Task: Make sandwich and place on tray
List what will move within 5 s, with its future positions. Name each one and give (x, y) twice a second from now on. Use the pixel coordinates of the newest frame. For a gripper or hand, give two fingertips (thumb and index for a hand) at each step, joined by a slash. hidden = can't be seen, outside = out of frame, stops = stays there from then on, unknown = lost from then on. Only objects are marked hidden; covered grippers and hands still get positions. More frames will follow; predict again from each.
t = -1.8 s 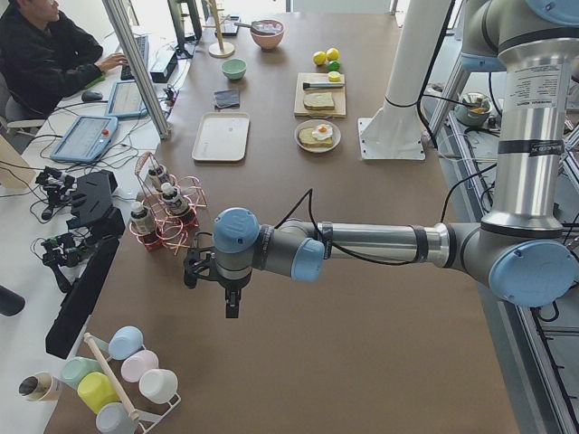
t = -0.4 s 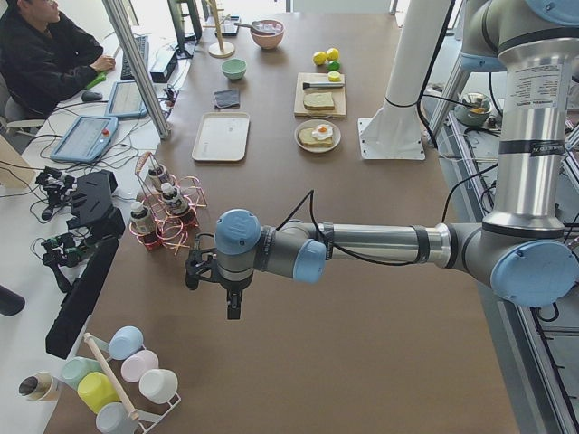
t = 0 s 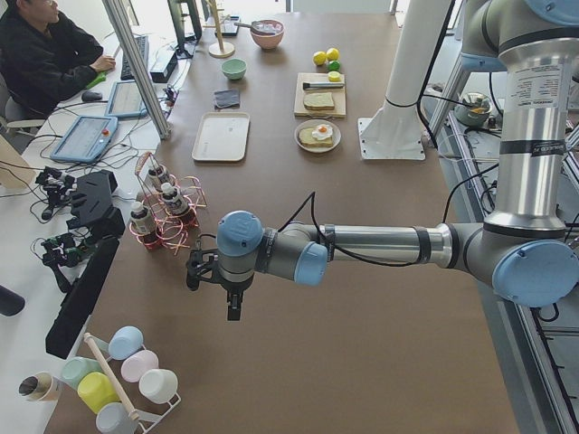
human hand on the left: outside outside (77, 65)/(85, 64) (85, 62)/(93, 61) (93, 59)/(102, 58) (100, 56)/(109, 55) stops
robot's left gripper: (235, 313)/(237, 280) (236, 314)/(238, 281) (236, 314)/(239, 281) (235, 313)/(237, 280) (235, 313)/(237, 280) (236, 314)/(238, 281) (235, 312)/(237, 279) (232, 296)/(235, 265) (232, 257)/(239, 228) (225, 250)/(233, 223) (222, 227)/(227, 201)
robot's right gripper: (278, 3)/outside (278, 3)/outside (278, 3)/outside (278, 3)/outside (279, 3)/outside (278, 3)/outside (278, 3)/outside (276, 4)/outside (270, 8)/(270, 2) (265, 16)/(263, 11) (258, 30)/(259, 26)

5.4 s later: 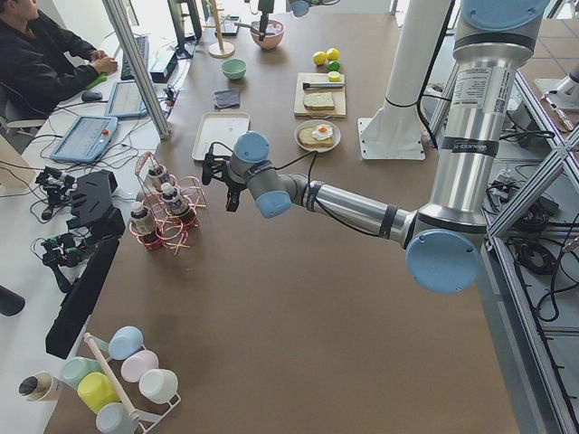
robot's left gripper: (229, 208)/(232, 183) (247, 186)/(250, 163) (259, 178)/(261, 155) (263, 176)/(264, 154) (263, 176)/(264, 154) (263, 176)/(264, 154) (263, 177)/(264, 155) stops
robot's right gripper: (261, 41)/(263, 38) (275, 55)/(277, 52) (291, 76)/(293, 72) (303, 86)/(304, 80) (310, 93)/(311, 87) (312, 96)/(312, 90) (314, 99)/(314, 94) (315, 100)/(315, 95) (314, 96)/(314, 95) (310, 91)/(310, 90) (309, 104)/(309, 104)

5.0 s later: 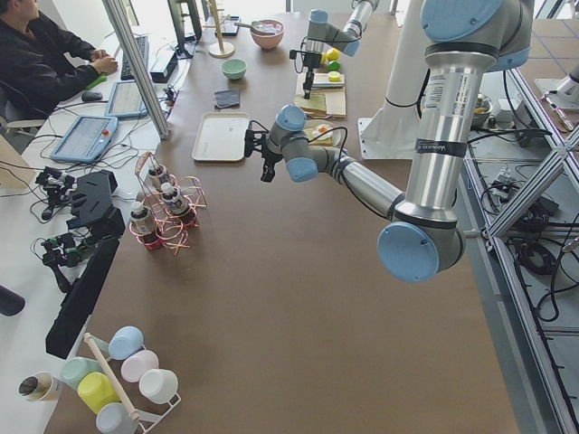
plain bread slice: (310, 103) (314, 113) (317, 123) (319, 130) stops
robot's left gripper: (263, 180)/(264, 159) (263, 181)/(263, 160) (263, 181)/(263, 161) (262, 182)/(263, 161) (263, 182)/(263, 161) (269, 167)/(268, 146) (290, 155)/(289, 135) (311, 154)/(311, 140) (320, 156)/(321, 146) stops
robot's right gripper: (308, 103)/(308, 103) (318, 118)/(318, 118) (318, 125)/(318, 124) (317, 127)/(317, 127) (316, 126)/(316, 122) (303, 112)/(305, 108) (284, 91)/(288, 87) (282, 87)/(286, 83) stops

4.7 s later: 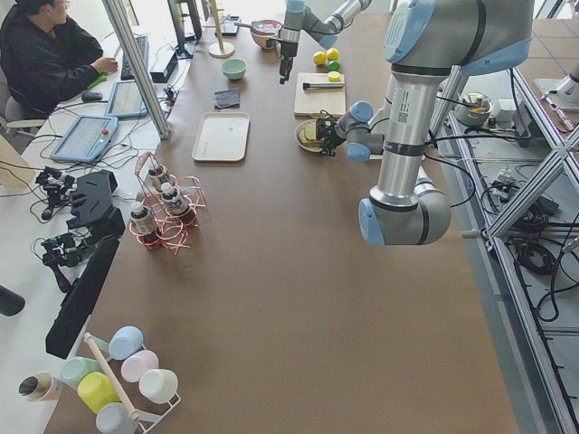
plain bread slice: (319, 130) (320, 129) (316, 126) (311, 123) (295, 119) (271, 118) (245, 121) (219, 124) (215, 126) (217, 129) (219, 129)
round white plate: (318, 136) (319, 133) (315, 131) (310, 128) (294, 123) (271, 123) (245, 126) (219, 129) (215, 132) stops
bread slice with egg topping: (316, 137) (317, 135) (313, 132) (308, 129) (292, 125) (269, 124) (243, 127) (217, 130) (213, 133) stops
robot's left gripper: (320, 154)/(321, 147) (319, 150)/(319, 150) (318, 146)/(318, 145) (309, 144)/(309, 143) (296, 138)/(295, 138) (273, 139)/(273, 138) (238, 143)/(238, 142) (225, 147)/(225, 146) (229, 144)/(228, 144) (230, 147)/(227, 142) (228, 147)/(222, 138)

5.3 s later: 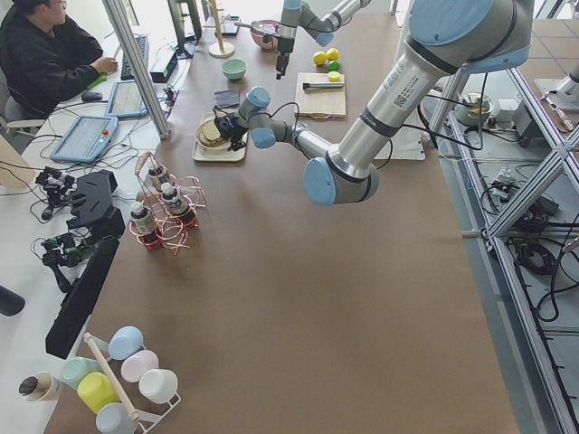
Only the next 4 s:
robot's left gripper: (229, 151)/(223, 140) (242, 158)/(236, 139) (242, 173)/(240, 156) (219, 213)/(224, 191) (221, 261)/(227, 231) (230, 283)/(234, 251) (228, 291)/(231, 258) (223, 306)/(227, 274) (224, 309)/(228, 276)
robot's right gripper: (278, 80)/(282, 76) (271, 71)/(275, 65) (264, 46)/(266, 37) (267, 18)/(267, 7) (274, 4)/outside (279, 1)/outside stops

